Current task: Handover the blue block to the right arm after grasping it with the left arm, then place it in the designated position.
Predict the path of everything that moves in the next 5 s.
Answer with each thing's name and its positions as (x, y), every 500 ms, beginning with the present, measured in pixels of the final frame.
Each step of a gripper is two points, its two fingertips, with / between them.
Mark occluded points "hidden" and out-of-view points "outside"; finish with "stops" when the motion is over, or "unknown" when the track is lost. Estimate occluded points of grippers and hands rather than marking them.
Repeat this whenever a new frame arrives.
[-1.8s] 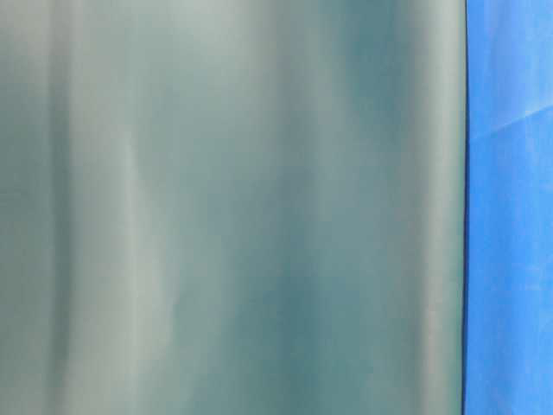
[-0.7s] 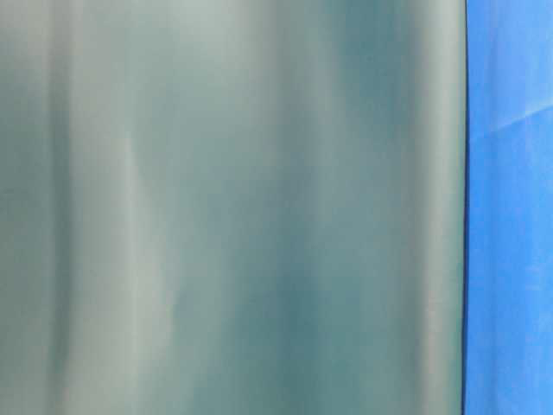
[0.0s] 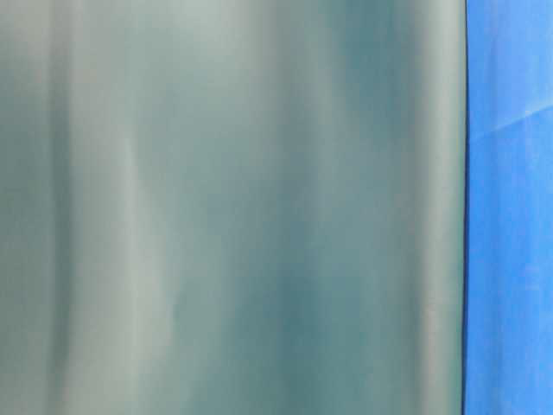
left gripper: outside (175, 313)/(200, 297) (196, 154)/(217, 166) (253, 113)/(268, 135) (379, 139)/(378, 142) (414, 152)/(408, 148) (415, 153)/(410, 150) (413, 150)/(408, 147) (481, 142)/(464, 148) outside outside

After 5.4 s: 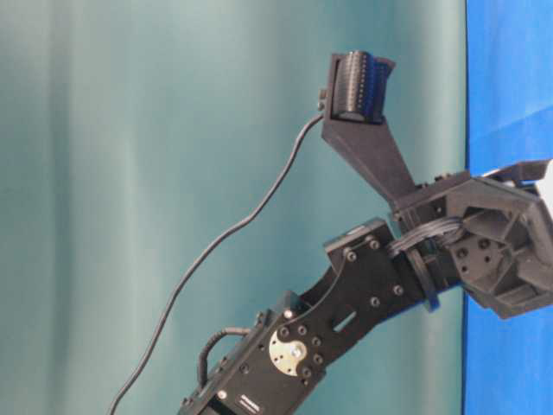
blue block: hidden hidden hidden (432, 161) (281, 170) (281, 171) (280, 173) (236, 206) (192, 240) (150, 272) (147, 273)
left gripper: outside outside outside (466, 153)/(447, 165) (308, 161)/(295, 182) (307, 161)/(295, 182) (305, 162)/(294, 183) (252, 193)/(253, 210) (199, 224)/(212, 238) (148, 253)/(173, 264) (145, 254)/(170, 265)

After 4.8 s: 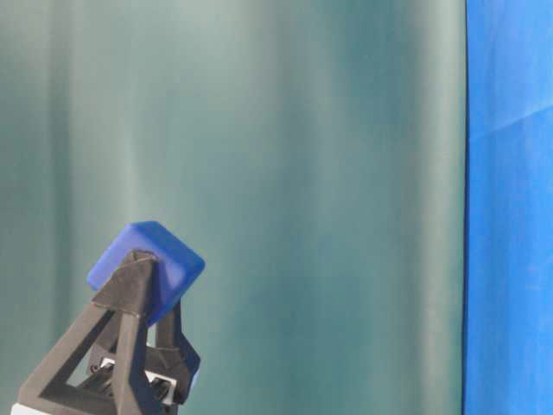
right gripper: outside outside outside outside outside outside outside (75, 201)/(189, 176) (85, 288)/(199, 264) (88, 308)/(199, 285) (94, 308)/(200, 285)

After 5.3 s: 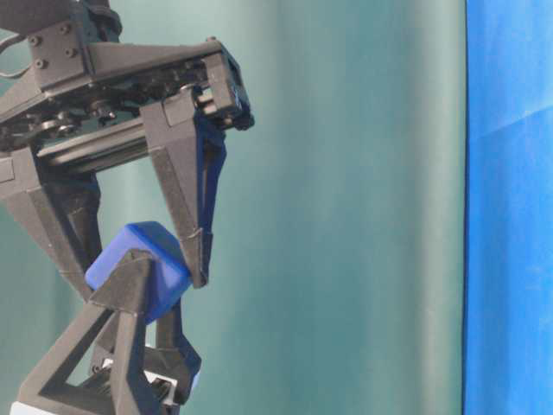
blue block: (143, 273) (143, 273) (144, 265) (142, 222) (135, 141) (133, 104) (132, 99) (140, 89) (146, 85) (152, 83) (173, 76)
left gripper: (142, 252)/(170, 265) (129, 256)/(169, 265) (123, 258)/(168, 265) (122, 265)/(167, 266) (118, 283)/(163, 270) (117, 290)/(161, 271) stops
right gripper: (98, 308)/(200, 285) (97, 308)/(200, 285) (99, 299)/(201, 276) (102, 257)/(198, 232) (101, 182)/(189, 153) (102, 147)/(180, 114) (115, 134)/(150, 109) (132, 114)/(139, 102) (140, 106)/(144, 99) (145, 106)/(150, 99) (163, 98)/(174, 91)

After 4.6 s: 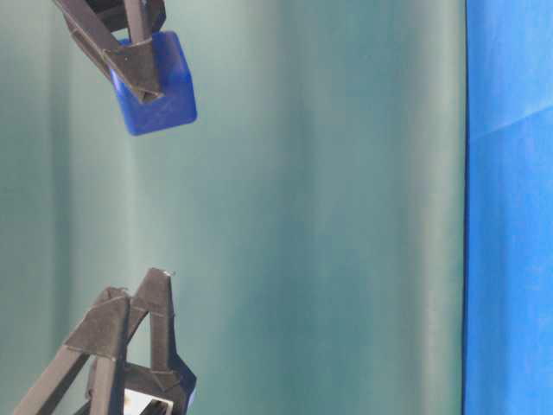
blue block: (153, 83) (177, 74) (200, 61) (223, 47) (276, 51) (455, 133) hidden hidden hidden hidden hidden
right gripper: (146, 105)/(151, 99) (166, 97)/(178, 90) (190, 86)/(208, 72) (213, 76)/(238, 54) (266, 83)/(299, 56) (440, 164)/(496, 140) outside outside outside outside (486, 235)/(542, 228)

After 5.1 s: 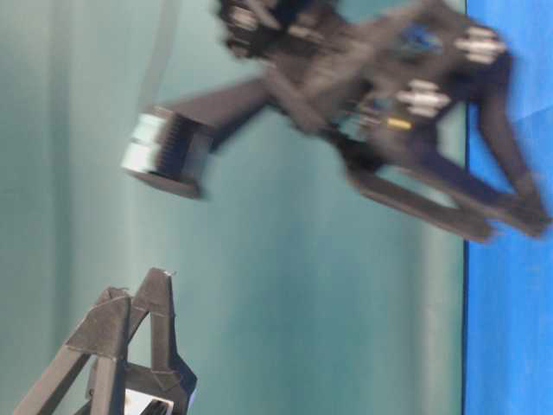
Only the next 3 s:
right gripper: (486, 235)/(542, 228) (272, 167)/(287, 156) (231, 125)/(234, 105) (206, 107)/(197, 82) (200, 97)/(186, 66) (201, 93)/(186, 58) (200, 93)/(185, 58)

